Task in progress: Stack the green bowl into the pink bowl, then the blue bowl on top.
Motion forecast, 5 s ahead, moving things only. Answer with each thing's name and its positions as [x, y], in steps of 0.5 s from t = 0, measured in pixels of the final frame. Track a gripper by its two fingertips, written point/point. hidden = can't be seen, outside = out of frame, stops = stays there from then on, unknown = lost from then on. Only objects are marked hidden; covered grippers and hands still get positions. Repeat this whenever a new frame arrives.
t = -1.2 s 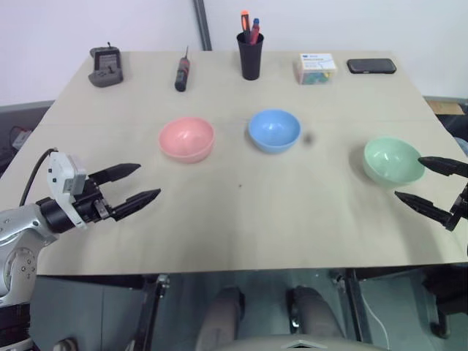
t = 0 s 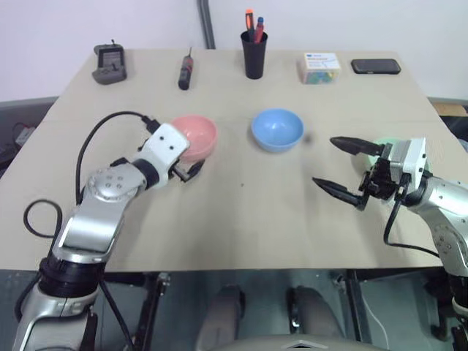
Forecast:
pink bowl: [187, 139] [187, 139] [191, 137] [240, 161] [256, 173] [258, 180] [259, 185] [259, 187] stops
green bowl: [393, 161] [393, 161] [393, 161] [393, 161] [393, 161] [393, 161] [393, 161] [393, 160] [384, 153] [309, 169] [255, 182]
left gripper: [178, 143]/[205, 160] [190, 143]/[209, 157] [201, 147]/[211, 157] [239, 176]/[248, 188] [253, 182]/[261, 201] [257, 181]/[262, 208] [251, 170]/[257, 201] [223, 157]/[233, 190] [206, 165]/[216, 200] [185, 186]/[193, 221] [171, 198]/[178, 234]
right gripper: [329, 140]/[312, 178] [322, 133]/[305, 174] [319, 132]/[301, 174] [328, 134]/[308, 173] [336, 137]/[312, 176] [337, 136]/[313, 174] [356, 149]/[331, 178] [373, 157]/[347, 177] [368, 161]/[351, 169] [301, 174]/[294, 191] [276, 152]/[271, 179]

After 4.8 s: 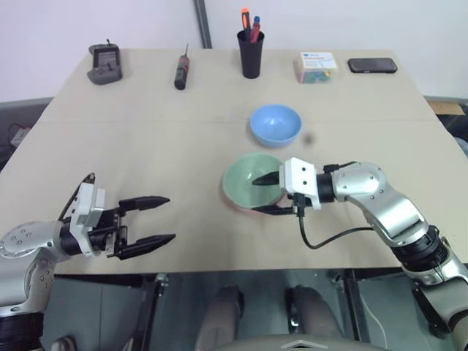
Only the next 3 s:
blue bowl: [276, 125] [269, 125] [260, 124] [264, 126] [261, 140] [256, 175] [258, 174]
left gripper: [170, 200]/[176, 235] [172, 196]/[181, 231] [163, 207]/[175, 243] [164, 203]/[178, 238] [168, 195]/[181, 231] [165, 191]/[179, 223] [159, 187]/[176, 216]
right gripper: [252, 183]/[251, 208] [312, 105]/[301, 135] [277, 116]/[273, 144] [275, 142]/[274, 152] [275, 161]/[275, 173] [292, 164]/[290, 193] [323, 154]/[314, 191]

